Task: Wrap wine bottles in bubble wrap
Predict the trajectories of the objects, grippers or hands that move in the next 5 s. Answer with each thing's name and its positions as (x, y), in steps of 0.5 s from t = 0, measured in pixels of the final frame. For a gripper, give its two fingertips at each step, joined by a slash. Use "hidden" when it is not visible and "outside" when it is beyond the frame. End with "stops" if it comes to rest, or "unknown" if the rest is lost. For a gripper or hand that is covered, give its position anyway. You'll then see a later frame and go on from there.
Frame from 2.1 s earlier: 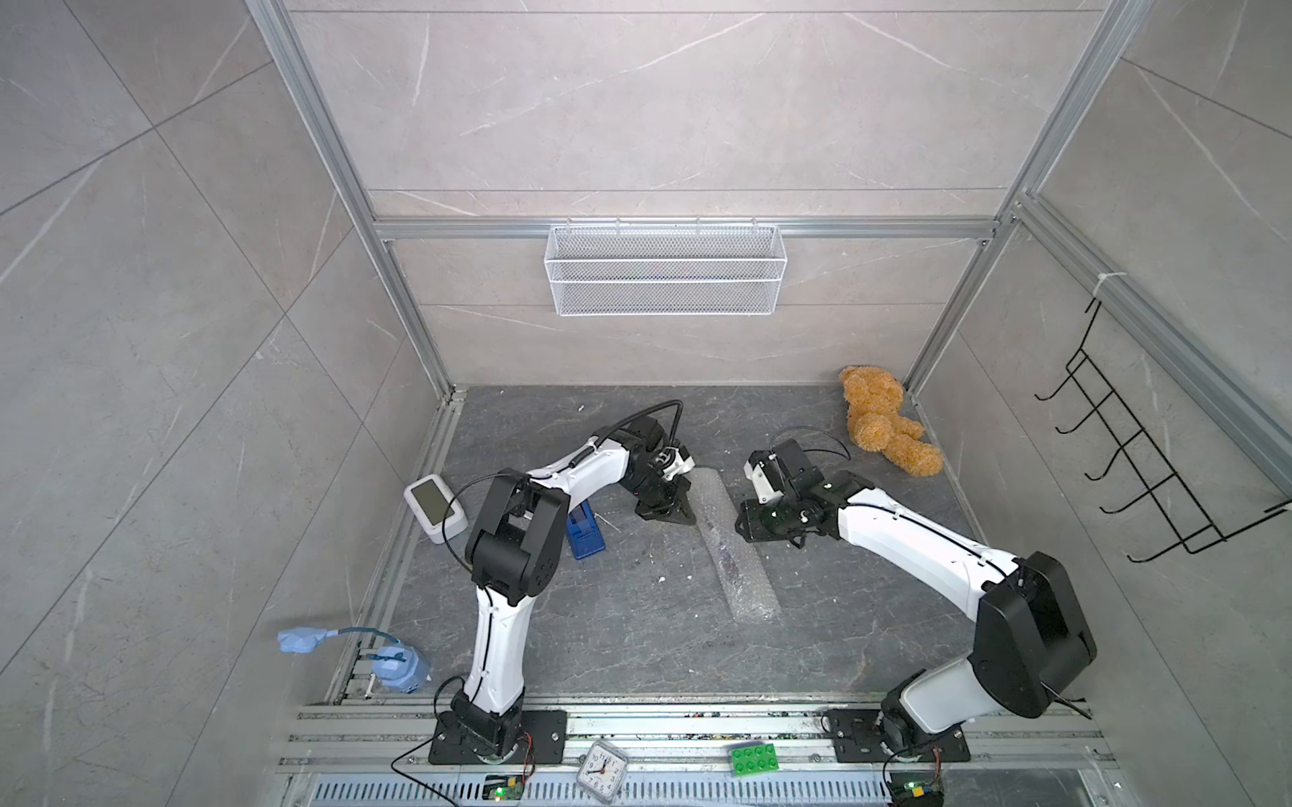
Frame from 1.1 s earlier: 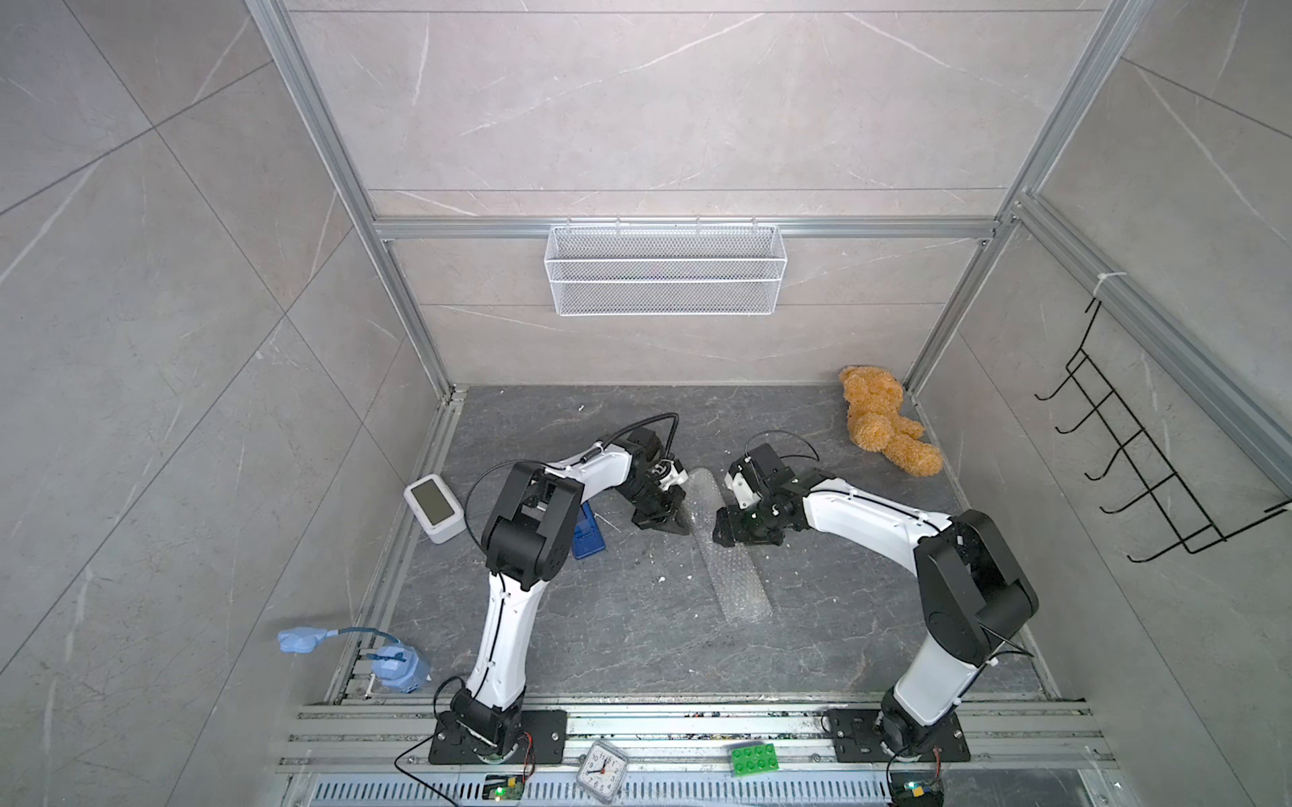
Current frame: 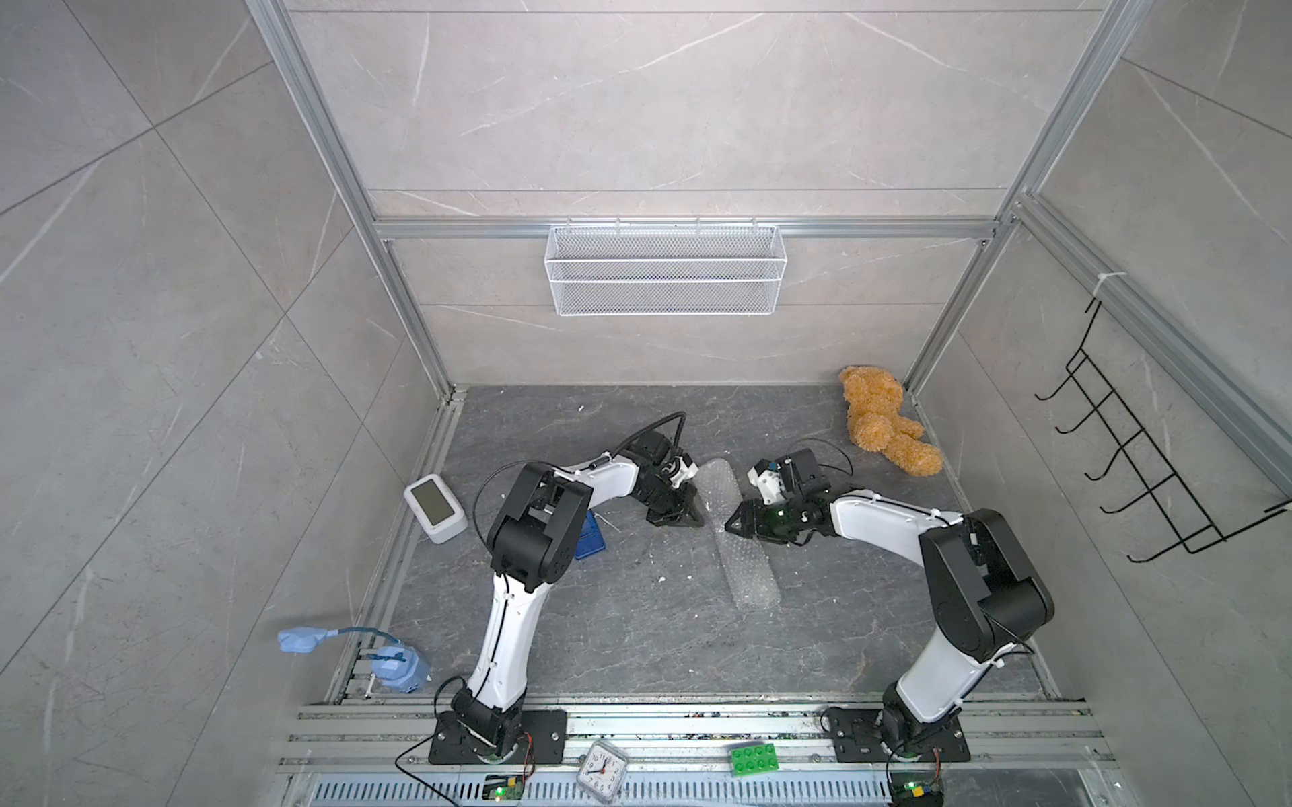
robot's left gripper: (701, 524)/(702, 524) (711, 520)/(712, 520) (711, 516)/(719, 514) (693, 498)/(699, 497) (727, 500)/(727, 500) (731, 502)/(732, 502) (729, 499)/(736, 498) (699, 512)/(711, 512) (695, 529)/(707, 529) (728, 507)/(731, 507) (721, 504)/(722, 504)
robot's right gripper: (728, 529)/(748, 533) (731, 527)/(747, 534) (742, 525)/(753, 534) (751, 523)/(761, 535) (753, 523)/(763, 536) (759, 524)/(770, 540) (762, 525)/(775, 543) (785, 522)/(809, 539) (790, 562)/(814, 576) (775, 570)/(799, 583) (771, 575)/(797, 588)

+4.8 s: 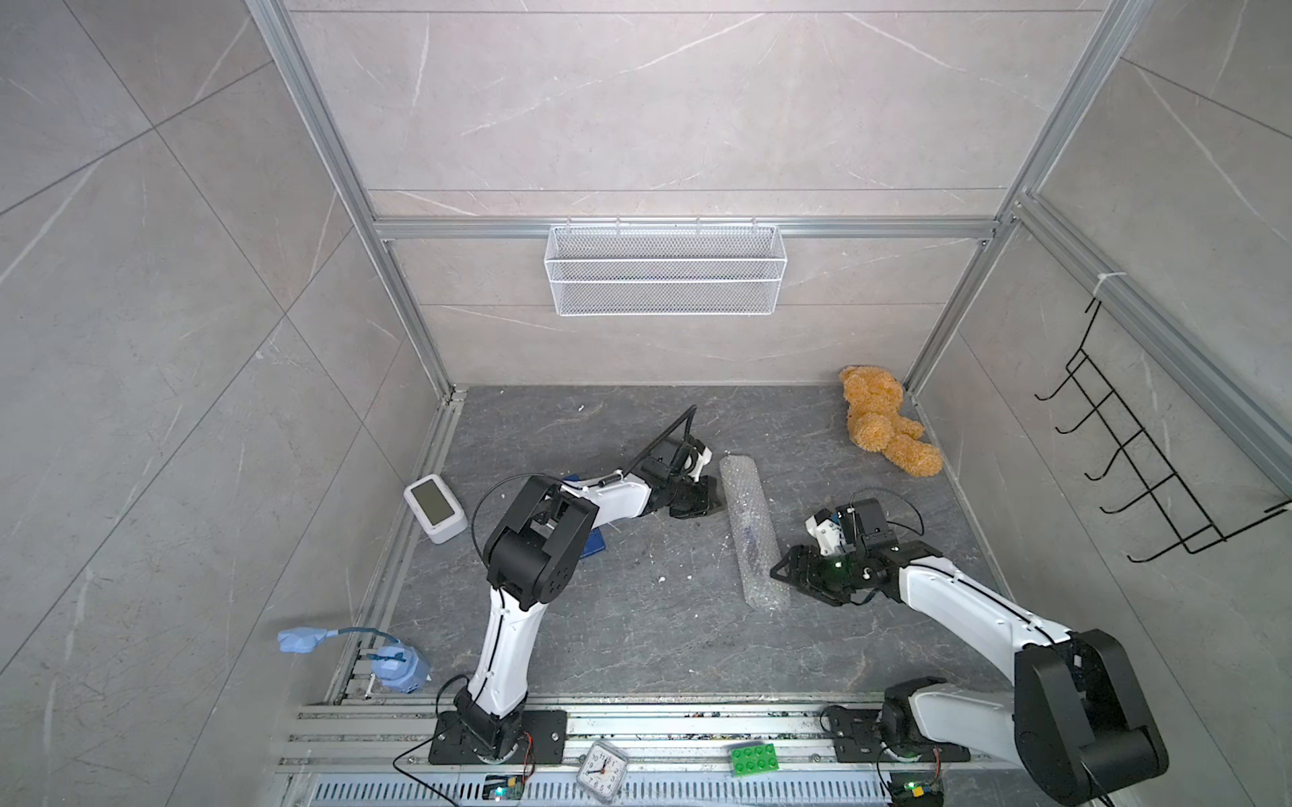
robot's left gripper: (724, 506)/(725, 505) (722, 502)/(723, 502) (710, 514)/(713, 513) (724, 507)/(726, 507) (729, 505)/(730, 505) (736, 504)/(737, 503) (728, 501)/(733, 500) (660, 473)/(679, 476) (514, 507)/(558, 503) (488, 537)/(533, 530) (501, 511)/(543, 509)
robot's right gripper: (771, 574)/(797, 587) (771, 575)/(798, 589) (770, 578)/(797, 590) (769, 580)/(796, 592) (768, 580)/(795, 592) (766, 577)/(793, 588) (786, 539)/(817, 547) (824, 512)/(873, 517) (840, 516)/(896, 527) (832, 505)/(884, 513) (827, 491)/(878, 499)

